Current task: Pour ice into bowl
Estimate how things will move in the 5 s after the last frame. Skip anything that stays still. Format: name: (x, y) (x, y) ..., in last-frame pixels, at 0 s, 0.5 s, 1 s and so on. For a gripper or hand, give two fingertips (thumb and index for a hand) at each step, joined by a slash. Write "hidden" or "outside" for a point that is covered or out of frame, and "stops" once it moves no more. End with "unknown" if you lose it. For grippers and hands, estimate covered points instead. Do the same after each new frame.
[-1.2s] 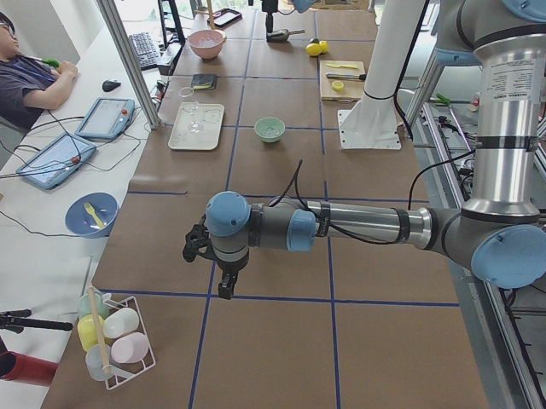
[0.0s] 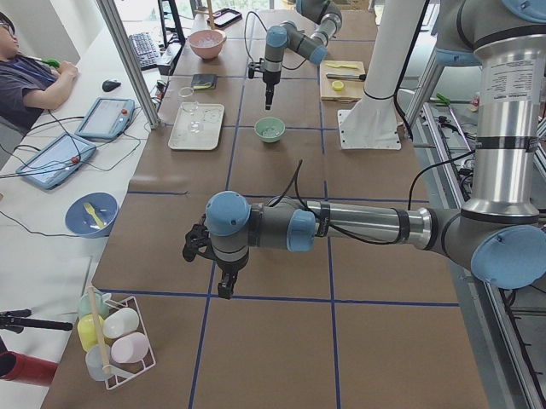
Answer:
green bowl: (270, 130) (269, 130) (268, 130) (267, 118) (266, 95) (268, 73) (276, 57) (281, 56) stops
robot's right gripper: (267, 110)/(268, 99) (267, 123)/(268, 113) (267, 125)/(268, 119) (267, 120)/(267, 120) (263, 95)/(264, 95) (266, 67)/(266, 66) (276, 50)/(276, 50) (280, 51)/(280, 50) (281, 51)/(281, 51) (281, 52)/(281, 51) (277, 46)/(276, 41)

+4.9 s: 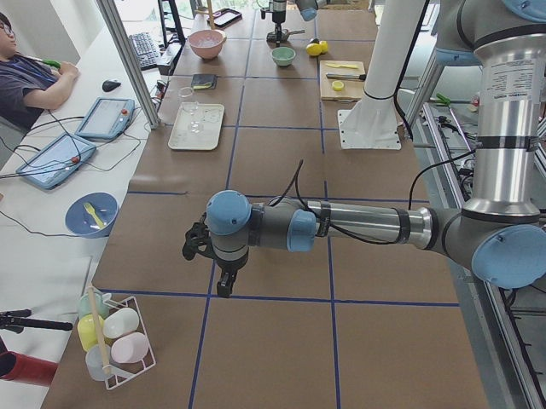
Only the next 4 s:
person's hand: (60, 64)/(65, 62) (53, 63)/(59, 61) (46, 62)/(52, 61) (39, 57)/(44, 56) (31, 52)/(35, 50) (23, 47)/(27, 44) stops
robot's right gripper: (278, 48)/(277, 44) (274, 34)/(273, 27) (278, 12)/(276, 5) (282, 10)/(281, 2) stops

